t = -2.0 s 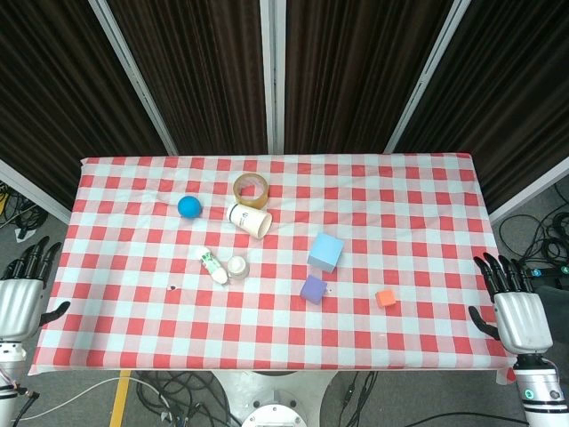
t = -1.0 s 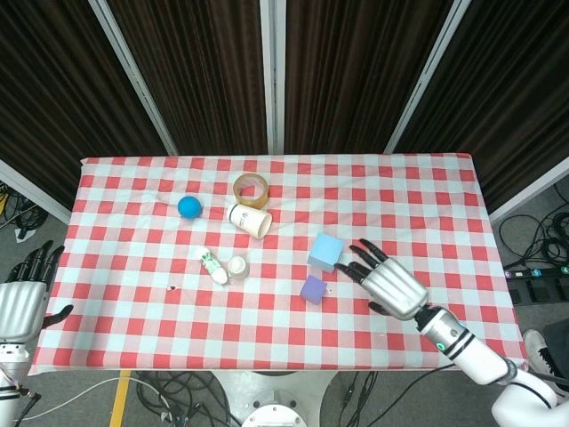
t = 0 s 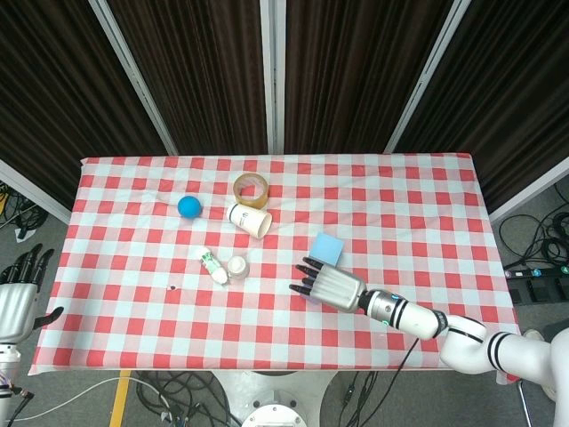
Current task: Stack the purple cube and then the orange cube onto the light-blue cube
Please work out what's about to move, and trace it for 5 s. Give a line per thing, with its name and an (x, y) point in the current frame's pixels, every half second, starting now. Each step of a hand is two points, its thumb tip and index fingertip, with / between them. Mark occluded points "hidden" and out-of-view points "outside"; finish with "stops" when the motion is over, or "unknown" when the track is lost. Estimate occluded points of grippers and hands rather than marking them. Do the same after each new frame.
purple cube: (313, 289) (313, 289) (312, 290) (311, 285) (313, 262) (333, 242) (332, 242) stops
left robot hand: (62, 308)/(52, 249) (58, 308)/(49, 249) (54, 309)/(45, 251) (54, 309)/(44, 251) (57, 306)/(48, 248) (62, 299)/(52, 242) (62, 296)/(52, 239) (61, 295)/(50, 238) (60, 294)/(50, 237) stops
right robot hand: (318, 300)/(290, 286) (315, 296)/(284, 284) (315, 295)/(281, 282) (316, 291)/(278, 275) (321, 268)/(280, 250) (342, 249)/(301, 232) (342, 250)/(300, 233) (340, 252)/(297, 236) (339, 252)/(296, 236) (348, 250)/(296, 231) (365, 252)/(315, 225)

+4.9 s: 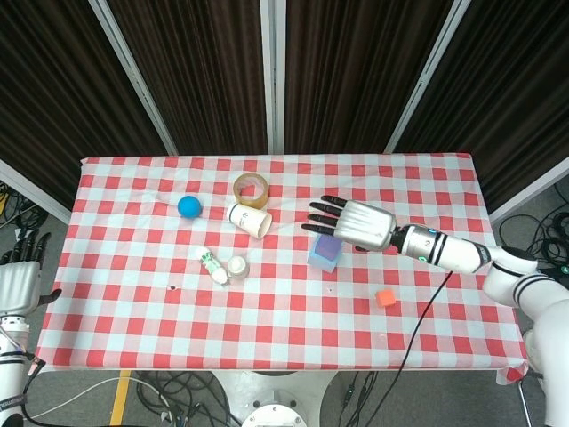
orange cube: (385, 298) (385, 298) (385, 298) (385, 298) (385, 298) (385, 297) (384, 280) (366, 253) (343, 237) (335, 238) (331, 240)
left robot hand: (60, 290)/(50, 233) (66, 290)/(55, 233) (66, 293)/(56, 236) (67, 295)/(58, 238) (66, 296)/(58, 239) (65, 298)/(57, 241) (68, 296)/(60, 239) (69, 292)/(60, 235) (66, 287)/(54, 231) stops
right robot hand: (356, 248)/(301, 226) (402, 269)/(367, 222) (405, 297)/(372, 256) (400, 312)/(369, 274) (392, 312)/(363, 278) (388, 309)/(361, 276) (387, 290)/(360, 258) (371, 262)/(340, 235) (350, 245)/(313, 227) (342, 244)/(304, 230) (339, 244)/(299, 232)

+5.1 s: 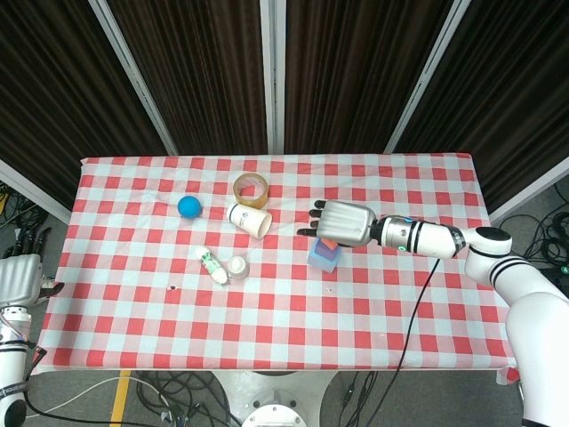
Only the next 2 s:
left robot hand: (63, 284)/(50, 229) (63, 284)/(50, 228) (60, 284)/(47, 228) (69, 280)/(54, 224) (88, 285)/(80, 228)
right robot hand: (339, 245)/(298, 232) (339, 244)/(296, 231) (343, 244)/(288, 227) (372, 231)/(325, 193) (449, 272)/(459, 220)

